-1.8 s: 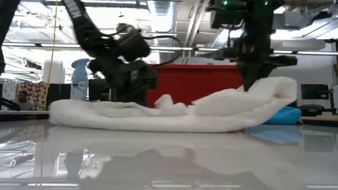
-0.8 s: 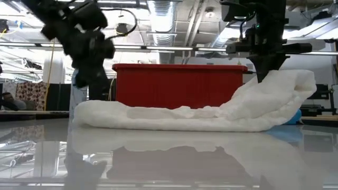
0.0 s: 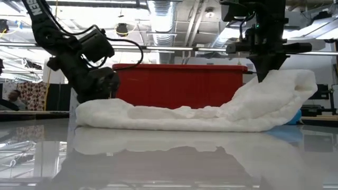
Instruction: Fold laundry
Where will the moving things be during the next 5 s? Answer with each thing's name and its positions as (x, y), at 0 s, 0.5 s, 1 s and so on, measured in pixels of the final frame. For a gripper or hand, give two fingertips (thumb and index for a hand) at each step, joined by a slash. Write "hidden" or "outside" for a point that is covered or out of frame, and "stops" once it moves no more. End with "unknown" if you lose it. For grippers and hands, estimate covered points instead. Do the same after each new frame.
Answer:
white garment: (203, 109) (204, 105) (200, 103) (195, 101) (186, 101) (172, 104) (167, 105) (167, 105) (164, 105) (162, 106) (156, 108)
robot's left gripper: (112, 125)/(112, 125) (128, 118)/(128, 118) (161, 118)/(161, 118) (157, 109)/(157, 109) (125, 94)/(125, 94) (128, 89)/(128, 89) (145, 33)/(145, 33) (177, 43)/(177, 43) (154, 89)/(154, 89) (142, 97)/(142, 97) (132, 106)/(132, 106)
robot's right gripper: (263, 87)/(267, 87) (235, 73)/(238, 73) (208, 60)/(211, 62) (195, 62)/(197, 64) (167, 73)/(169, 76) (144, 51)/(155, 67) (151, 34)/(161, 52) (202, 50)/(214, 58) (192, 79)/(205, 84) (171, 68)/(183, 76) (142, 94)/(151, 101)

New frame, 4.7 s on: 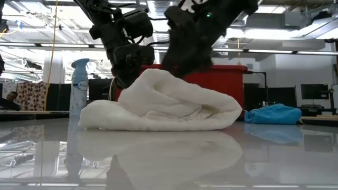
white garment: (162, 106) (153, 109) (144, 112) (144, 113) (144, 113) (145, 114) (149, 114) (152, 115) (154, 115) stops
robot's left gripper: (140, 100)/(140, 100) (128, 106)/(128, 106) (148, 64)/(148, 64) (133, 107)/(133, 107) (135, 90)/(135, 90) (125, 81)/(125, 81) (113, 118)/(113, 118) (119, 120)/(119, 120) (133, 82)/(133, 82) (115, 112)/(115, 112) (119, 107)/(119, 107)
robot's right gripper: (160, 72)/(169, 80) (138, 117)/(147, 121) (137, 120)/(147, 123) (138, 121)/(147, 124) (139, 122)/(147, 125) (138, 122)/(147, 124) (134, 85)/(140, 90) (127, 112)/(131, 114) (127, 126)/(132, 126) (119, 111)/(126, 116) (188, 70)/(192, 72)

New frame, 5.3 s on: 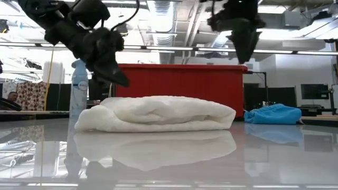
blue cloth: (274, 115) (274, 115) (275, 115) (276, 115) (277, 115) (249, 112) (217, 103) (188, 89) (173, 80) (159, 80) (152, 84)
robot's left gripper: (128, 85)/(128, 83) (140, 54)/(142, 42) (134, 65)/(139, 55) (132, 67)/(137, 58) (132, 68)/(137, 59) (129, 70)/(136, 62) (129, 71)/(136, 63) (129, 71)/(136, 63) (129, 71)/(135, 63) (128, 72)/(134, 64) (127, 73)/(133, 66)
robot's right gripper: (244, 65)/(249, 62) (271, 96)/(277, 90) (257, 115)/(261, 108) (266, 131)/(269, 122) (270, 127)/(270, 126) (239, 105)/(240, 104) (211, 86)/(211, 86) (189, 72)/(190, 73) (176, 61)/(176, 61) (156, 65)/(156, 65) (141, 66)/(142, 70)

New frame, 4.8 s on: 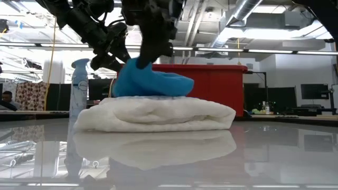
white garment: (155, 115) (155, 116) (155, 116) (155, 116) (157, 115) (160, 115) (161, 115) (161, 115) (187, 116) (217, 117) (223, 118)
blue cloth: (151, 82) (154, 88) (154, 88) (154, 88) (155, 89) (157, 90) (157, 91) (157, 91) (196, 86) (227, 85) (233, 85)
robot's left gripper: (127, 73)/(133, 66) (127, 73)/(133, 65) (132, 61)/(133, 52) (160, 63)/(160, 60) (161, 108)/(161, 108) (173, 78)/(173, 78) (133, 83)/(133, 83) (125, 106)/(125, 106) (151, 104)/(151, 104) (195, 68)/(195, 68) (176, 79)/(176, 79)
robot's right gripper: (141, 68)/(141, 69) (140, 57)/(142, 66) outside outside outside outside outside outside outside outside outside

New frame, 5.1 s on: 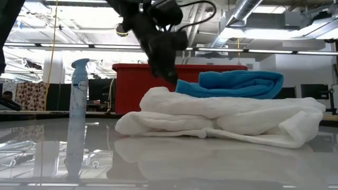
white garment: (223, 118) (223, 118) (261, 118) (287, 115) (289, 113) (289, 113) (293, 113) (311, 115) (324, 116) stops
blue cloth: (233, 85) (233, 85) (271, 81) (293, 79) (292, 80) (292, 80) (300, 85) (315, 88) (324, 90) stops
robot's left gripper: (179, 85)/(179, 85) (174, 107)/(174, 107) (197, 119)/(197, 119) (229, 77)/(229, 77) (148, 25)/(148, 25) outside outside outside outside outside (134, 9)/(134, 9)
robot's right gripper: outside outside outside outside (242, 8)/(243, 9) (235, 68)/(236, 68) (255, 109)/(255, 109) (329, 125)/(329, 125) (275, 81)/(278, 82) (180, 8)/(183, 10) (186, 43)/(188, 44)

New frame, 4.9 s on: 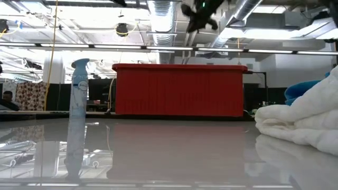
dark navy garment: hidden hidden hidden hidden hidden hidden hidden (171, 66) (155, 30) (145, 14) (155, 47)
human hand: outside outside outside outside (262, 34)/(309, 29) (269, 68)/(321, 73) outside outside outside outside outside
robot's left gripper: (127, 7)/(127, 7) (143, 21)/(143, 21) (144, 48)/(144, 48) (150, 74)/(151, 74) (151, 85)/(154, 83) (151, 84)/(154, 83) (154, 76)/(157, 75) (152, 31)/(155, 30) outside outside outside
robot's right gripper: (186, 30)/(188, 31) (187, 78)/(189, 79) (183, 87)/(185, 88) (173, 83)/(178, 84) (164, 96)/(171, 99) (164, 111)/(171, 113) (169, 92)/(170, 92) (174, 48)/(174, 49) outside outside outside

